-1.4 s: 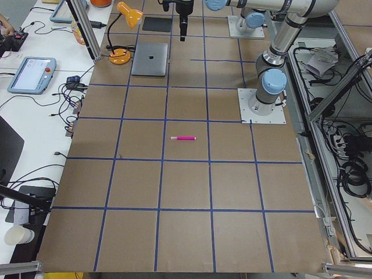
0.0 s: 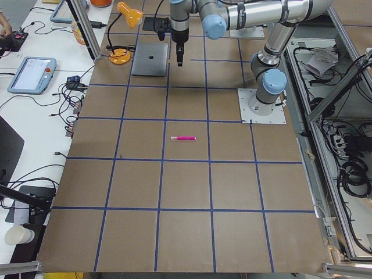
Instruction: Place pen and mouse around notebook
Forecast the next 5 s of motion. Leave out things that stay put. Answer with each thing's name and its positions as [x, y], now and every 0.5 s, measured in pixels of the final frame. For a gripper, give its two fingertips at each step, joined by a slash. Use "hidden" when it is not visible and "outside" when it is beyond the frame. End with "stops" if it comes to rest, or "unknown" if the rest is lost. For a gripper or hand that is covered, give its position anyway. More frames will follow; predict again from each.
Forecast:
pink pen: [183, 138] [183, 138] [183, 138] [183, 138] [183, 135] [184, 127] [182, 103] [181, 70] [186, 61] [188, 60] [190, 59]
white computer mouse: hidden hidden [184, 6] [184, 6] [184, 6] [184, 6] [184, 6] [184, 6] [182, 6] [177, 4] [171, 4]
left gripper: outside outside outside outside [178, 6]/[177, 3] [179, 8]/[178, 4] [181, 9]/[180, 5] [182, 9]/[182, 5] [181, 9]/[181, 5] [176, 8]/[176, 4] [170, 8]/[171, 4]
right gripper: [180, 66]/[180, 63] [180, 110]/[180, 105] [180, 138]/[180, 133] [179, 140]/[179, 136] [180, 137]/[180, 134] [182, 130]/[181, 127] [182, 106]/[181, 103] [182, 71]/[180, 70] [187, 63]/[184, 62] [190, 62]/[187, 61] [192, 60]/[189, 59]

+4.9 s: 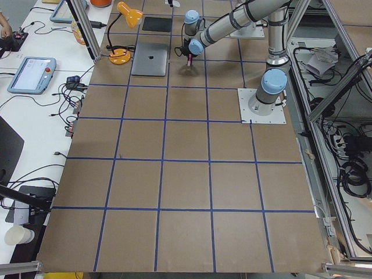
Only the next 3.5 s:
white computer mouse: [173, 3] [165, 10] [157, 17] [154, 21] stops
left gripper: [171, 7]/[172, 3] [163, 13]/[164, 10] [155, 20]/[157, 16] [152, 24]/[153, 20] [153, 24]/[153, 20] outside outside outside
right gripper: [192, 60]/[188, 60] [194, 58]/[190, 57] [196, 55]/[193, 54] [195, 50]/[193, 48] [189, 47]/[188, 44] [178, 46]/[177, 43] [175, 46]/[175, 43] [174, 45]/[174, 42]

